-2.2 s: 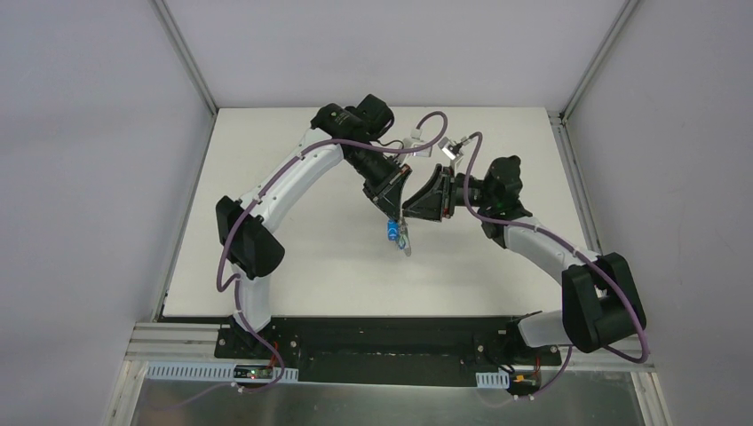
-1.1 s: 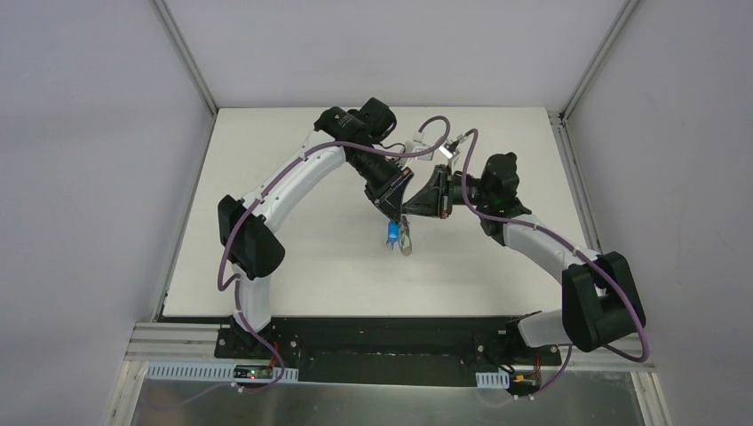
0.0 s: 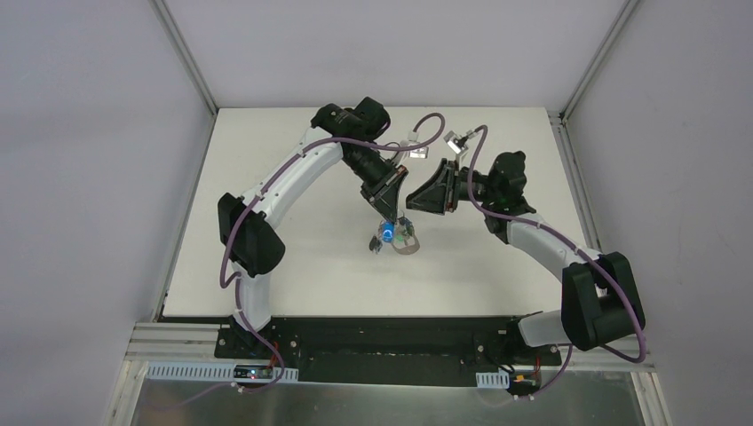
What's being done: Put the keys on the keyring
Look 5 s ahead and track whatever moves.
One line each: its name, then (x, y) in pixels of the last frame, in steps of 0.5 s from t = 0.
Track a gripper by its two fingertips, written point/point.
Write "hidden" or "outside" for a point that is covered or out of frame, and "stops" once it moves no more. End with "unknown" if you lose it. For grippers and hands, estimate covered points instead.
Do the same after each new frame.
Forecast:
metal keyring with tagged keys: (398, 235) (393, 237) (396, 233) (405, 222) (409, 218) (408, 220) (406, 222) (404, 227) (400, 238) stops
left gripper: (392, 222)/(397, 220) (391, 224)/(396, 222) (394, 220)/(399, 218) (399, 213)/(404, 211) (398, 205)/(402, 202) (398, 206)/(402, 203) (399, 210)/(404, 208) (399, 216)/(404, 213) (397, 224)/(401, 221) stops

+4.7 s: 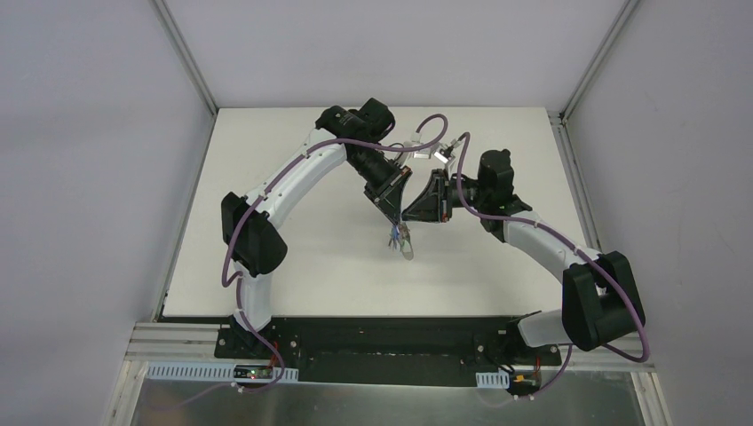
metal keyring with tagged keys: (402, 239) (404, 237) (407, 224) (407, 215) (412, 219) (412, 220) (414, 216) (417, 221) (408, 221) (397, 220) (374, 231)
left gripper: (395, 224)/(400, 221) (397, 219)/(401, 217) (402, 212)/(408, 208) (395, 214)/(401, 209) (397, 218)/(402, 214) (402, 215)/(407, 212) (403, 214)/(407, 212) (401, 212)/(405, 209) (398, 212)/(403, 209) (388, 211)/(393, 209) (355, 233)/(359, 231)
right gripper: (401, 214)/(402, 219) (402, 208)/(404, 212) (407, 198)/(408, 203) (409, 192)/(410, 196) (409, 193)/(411, 196) (409, 192)/(411, 196) (413, 192)/(414, 195) (414, 196)/(416, 200) (415, 202)/(416, 205) (418, 206)/(418, 213) (428, 205)/(425, 213)

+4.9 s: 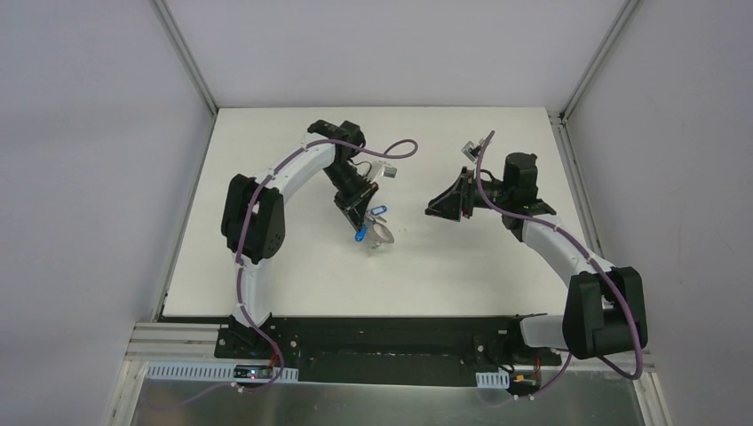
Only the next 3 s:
metal keyring with tagged keys: (375, 229) (366, 241) stops
left gripper: (356, 231)/(361, 228) (341, 251)/(346, 248) (331, 255)/(337, 256) (318, 241)/(327, 236) (297, 224)/(308, 209) (277, 223)/(289, 225) (272, 229)/(286, 231)
right gripper: (427, 205)/(425, 213) (432, 205)/(428, 214) (435, 203)/(431, 212) (445, 199)/(457, 212) (459, 192)/(482, 211) (463, 197)/(484, 217) (467, 197)/(486, 220)

